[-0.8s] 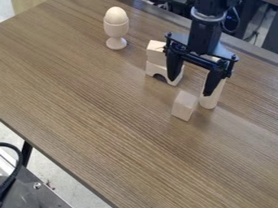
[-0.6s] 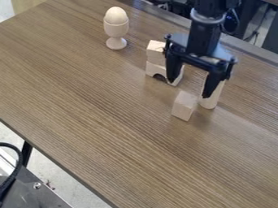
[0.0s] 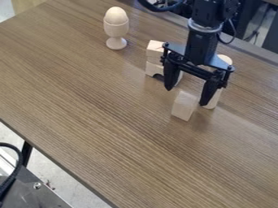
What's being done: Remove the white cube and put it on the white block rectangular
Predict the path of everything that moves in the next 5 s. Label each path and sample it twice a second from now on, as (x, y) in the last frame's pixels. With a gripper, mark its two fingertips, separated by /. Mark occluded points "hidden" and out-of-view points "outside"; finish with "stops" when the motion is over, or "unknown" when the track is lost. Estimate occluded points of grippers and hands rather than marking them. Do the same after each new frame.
white cube: (184, 106) (184, 106) (184, 106) (183, 105) (182, 93) (181, 63) (181, 33) (177, 31) (172, 29) (168, 28) (166, 31)
black gripper: (169, 90)/(202, 106) (165, 96)/(197, 112) (162, 103)/(194, 118) (166, 105)/(191, 117) (168, 95)/(190, 104) (168, 68)/(191, 73) (167, 40)/(192, 43) (163, 38)/(187, 40) (159, 36)/(183, 38) (156, 35)/(179, 36) (153, 38)/(177, 39)

